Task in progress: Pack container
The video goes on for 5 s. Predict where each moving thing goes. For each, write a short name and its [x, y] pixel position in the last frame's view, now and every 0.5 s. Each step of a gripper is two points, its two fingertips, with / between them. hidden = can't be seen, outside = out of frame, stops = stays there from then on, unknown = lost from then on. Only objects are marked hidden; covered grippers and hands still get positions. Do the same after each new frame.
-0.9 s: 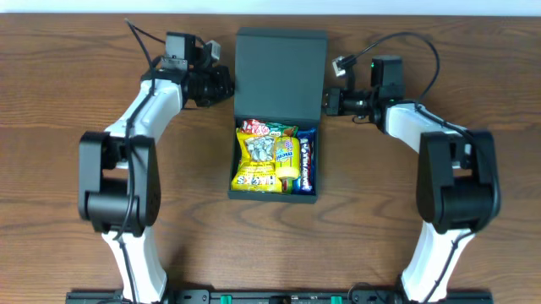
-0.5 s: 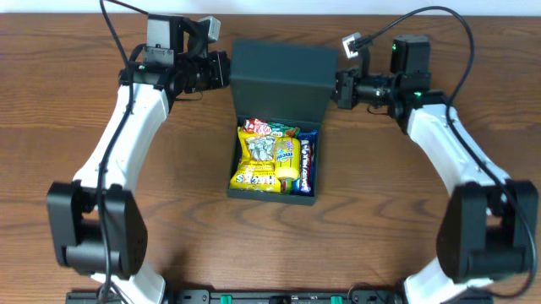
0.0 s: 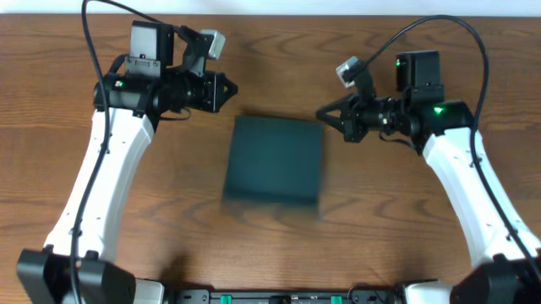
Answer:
robot's left gripper: [241, 79]/[241, 79] [221, 101]/[221, 101] [223, 161]/[224, 161] [233, 167]/[234, 167] [212, 162]/[213, 162] [192, 185]/[192, 186] [172, 185]/[213, 196] [172, 185]/[213, 196] [152, 181]/[197, 195] [163, 178]/[204, 192] [164, 177]/[206, 192]
robot's right gripper: [318, 114]/[318, 114] [347, 119]/[347, 119] [325, 146]/[325, 146] [313, 141]/[313, 141] [340, 138]/[340, 138] [359, 202]/[359, 202] [340, 217]/[371, 211] stops

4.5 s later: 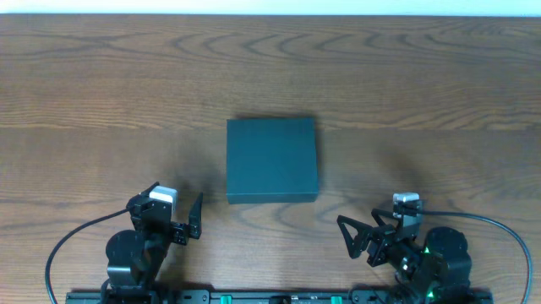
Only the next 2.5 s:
robot's right gripper: [340, 218]/[371, 212] [340, 218]/[371, 212] [345, 215]/[379, 209] [350, 207]/[391, 192] [347, 203]/[387, 189] [347, 203]/[387, 189]

